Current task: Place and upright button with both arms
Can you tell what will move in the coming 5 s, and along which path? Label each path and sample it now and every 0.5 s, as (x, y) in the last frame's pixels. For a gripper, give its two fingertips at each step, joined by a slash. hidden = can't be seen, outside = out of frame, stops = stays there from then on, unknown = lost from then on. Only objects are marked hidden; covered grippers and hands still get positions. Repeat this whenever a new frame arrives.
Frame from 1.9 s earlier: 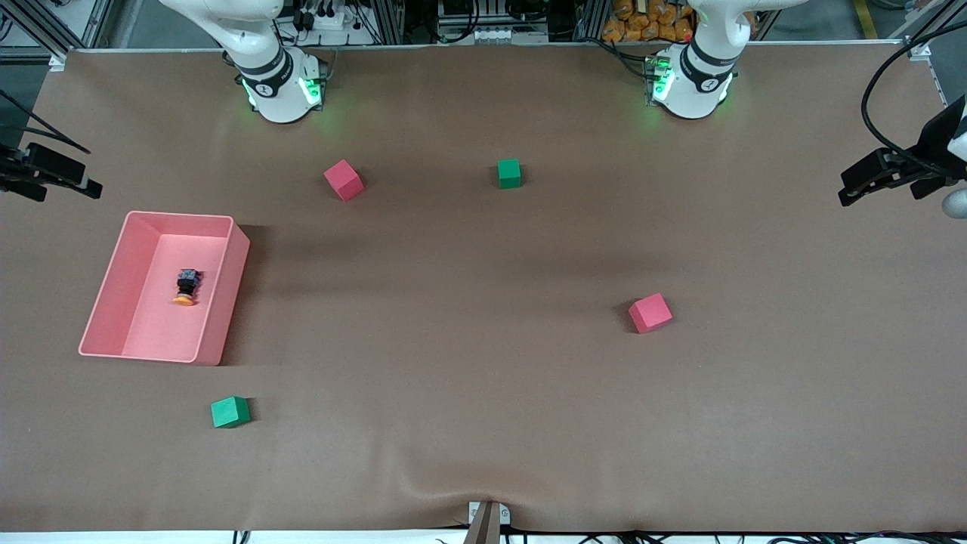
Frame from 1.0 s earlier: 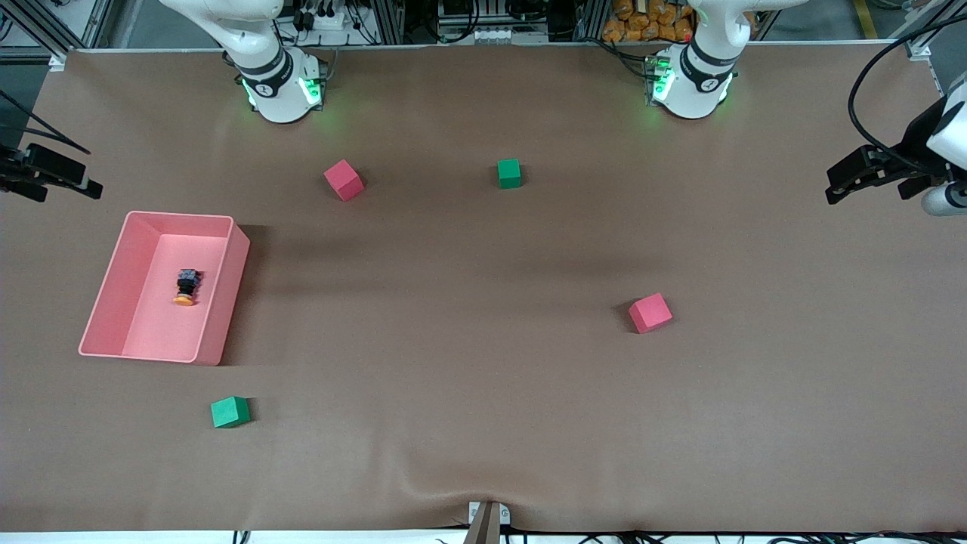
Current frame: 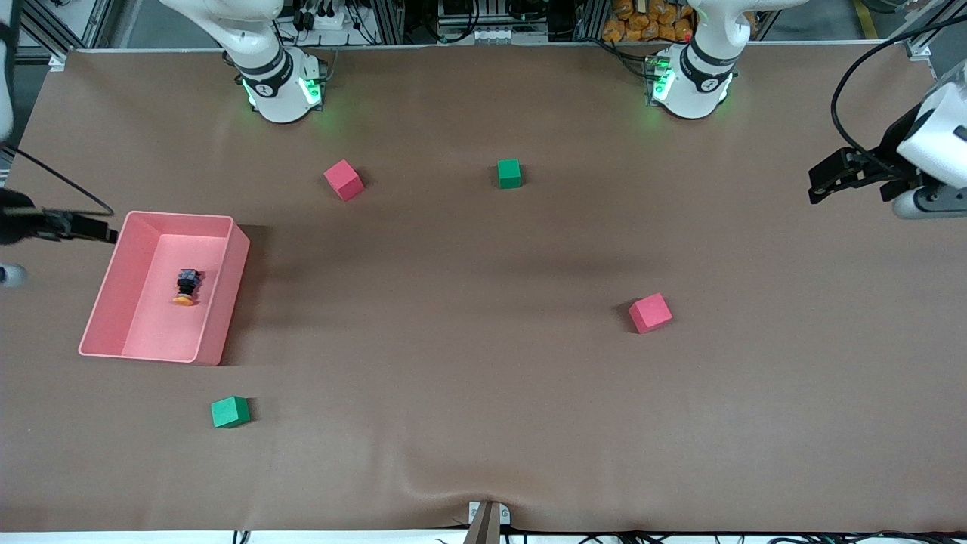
black button with orange cap: (187, 287) (187, 287) (187, 287) (186, 287) (185, 287) (194, 288) (239, 289) (285, 291) (400, 286) (497, 276) (517, 271)
robot's left gripper: (817, 197)/(885, 193) (815, 209)/(882, 205) (815, 216)/(883, 213) (814, 218)/(881, 215) (818, 218)/(886, 215) (813, 218)/(881, 215) (811, 220)/(878, 217) (817, 220)/(884, 217) (816, 220)/(883, 217) (812, 219)/(878, 215) (793, 221)/(858, 220)
robot's right gripper: (62, 235)/(113, 238) (94, 280)/(137, 285) (134, 288)/(173, 287) (155, 287)/(192, 286) (169, 289)/(193, 289) (171, 290)/(186, 290) (141, 288)/(157, 287) (249, 289)/(267, 291) (401, 298)/(418, 297) (488, 282)/(504, 279) (504, 274)/(519, 271)

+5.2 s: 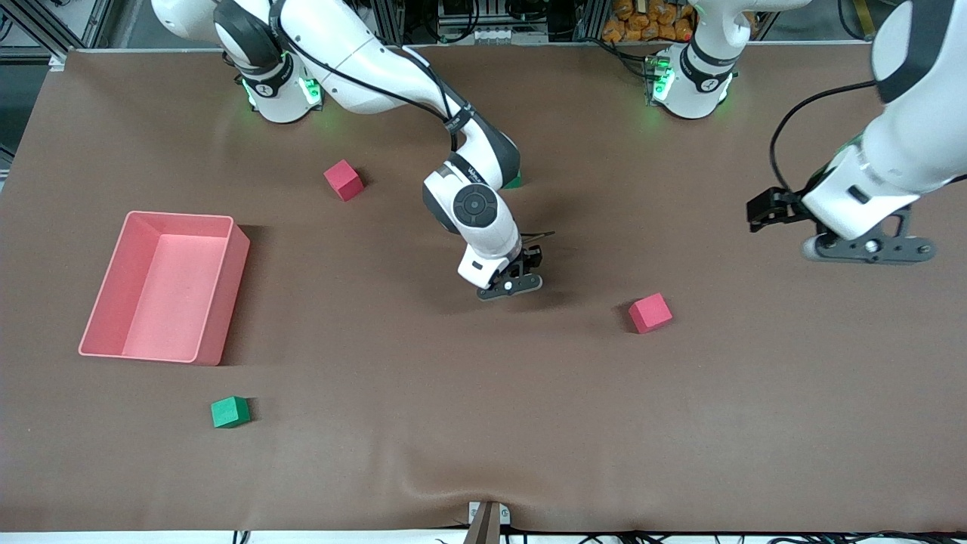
robot's left gripper: (758, 227)/(821, 229) (690, 239)/(747, 243) (606, 253)/(656, 257) (527, 267)/(570, 268) (496, 267)/(536, 267) (501, 262)/(536, 263) (503, 260)/(531, 260) (507, 263)/(533, 263) (512, 264)/(528, 264) (517, 286)/(535, 283) (555, 310)/(575, 306)
robot's right gripper: (506, 277)/(526, 272) (487, 300)/(527, 292) (408, 351)/(453, 352) (263, 342)/(311, 353) (114, 282)/(173, 284) (47, 213)/(112, 209) (61, 199)/(127, 192) (49, 187)/(119, 178) (38, 183)/(108, 175) stops

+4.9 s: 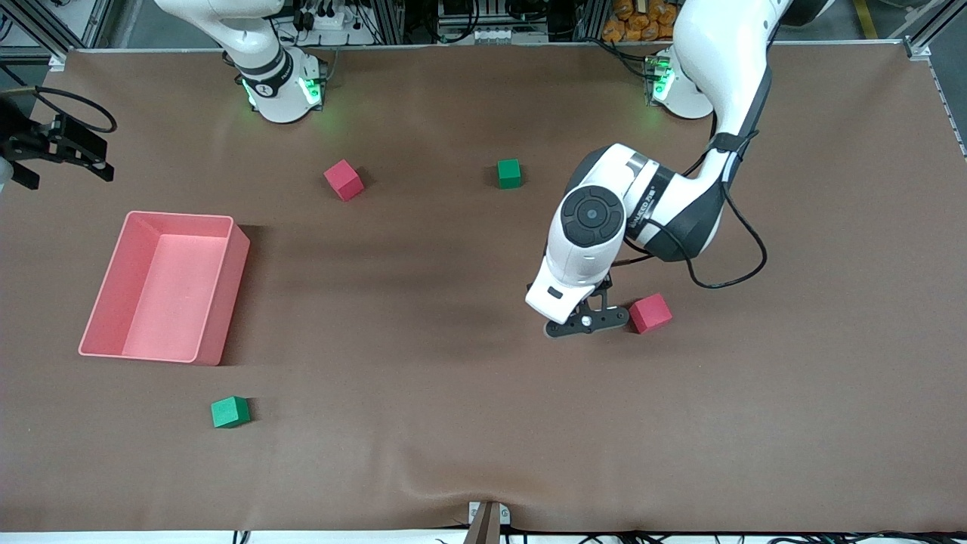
black button with orange cap: hidden (532, 344) (479, 323) (445, 306) (439, 295) stops
robot's left gripper: (553, 305)/(573, 301) (513, 340)/(533, 334) (464, 327)/(483, 323) (435, 308)/(453, 308) (432, 300)/(449, 299) (435, 297)/(452, 296) (426, 286)/(454, 284) (413, 263)/(451, 257) (393, 232)/(434, 224) (421, 235)/(469, 223) (524, 268)/(578, 253)

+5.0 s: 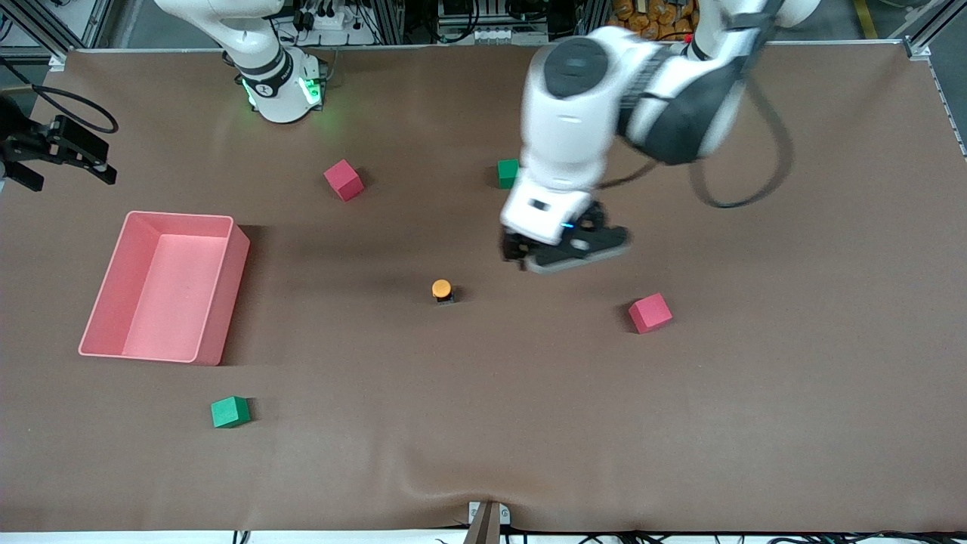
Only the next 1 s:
robot's left gripper: (525, 268)/(579, 254) (684, 261)/(746, 250) (790, 209)/(857, 202)

